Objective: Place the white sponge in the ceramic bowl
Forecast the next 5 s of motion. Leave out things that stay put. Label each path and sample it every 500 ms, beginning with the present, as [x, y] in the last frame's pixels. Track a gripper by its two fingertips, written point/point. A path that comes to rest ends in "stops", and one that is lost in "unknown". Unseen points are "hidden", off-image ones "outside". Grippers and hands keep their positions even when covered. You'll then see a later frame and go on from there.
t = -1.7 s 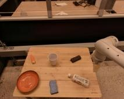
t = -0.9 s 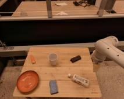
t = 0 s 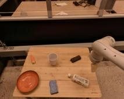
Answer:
robot's right gripper: [92, 72]/[87, 58] [89, 72]/[84, 58] [85, 72]/[80, 58] [81, 73]/[75, 59] [78, 73]/[71, 61] [76, 74]/[68, 62] [73, 74]/[65, 63] [70, 75]/[61, 64] [68, 76]/[58, 65] [65, 76]/[54, 67] [63, 78]/[51, 69]

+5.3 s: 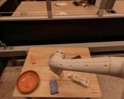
blue and green sponge: [54, 87] [54, 87] [54, 87] [54, 87] [54, 87] [54, 87] [54, 87] [54, 87] [53, 86] [53, 84] [51, 82]
robot's right gripper: [62, 78]/[51, 70] [60, 80]/[48, 73] [60, 82]/[47, 76] [60, 83]/[48, 78] [61, 83]/[48, 79] [60, 83]/[49, 80] [60, 83]/[49, 80] [57, 82]/[51, 80] [55, 80]/[51, 79] [55, 78]/[51, 78] [52, 76]/[49, 76]

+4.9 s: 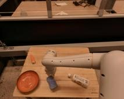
blue and green sponge: [52, 83] [49, 81] [46, 79] [43, 78] [40, 78] [37, 78] [36, 78] [35, 78] [32, 78] [31, 80] [28, 82]
robot's right gripper: [53, 76]/[49, 76] [49, 74]/[47, 74] [45, 73]/[43, 73] [43, 72]/[41, 72] [39, 72]/[37, 72] [36, 72]/[34, 72] [37, 72]/[32, 72] [37, 72]/[31, 72] [37, 72]/[29, 72] [39, 72]/[25, 72] [39, 72]/[25, 72]

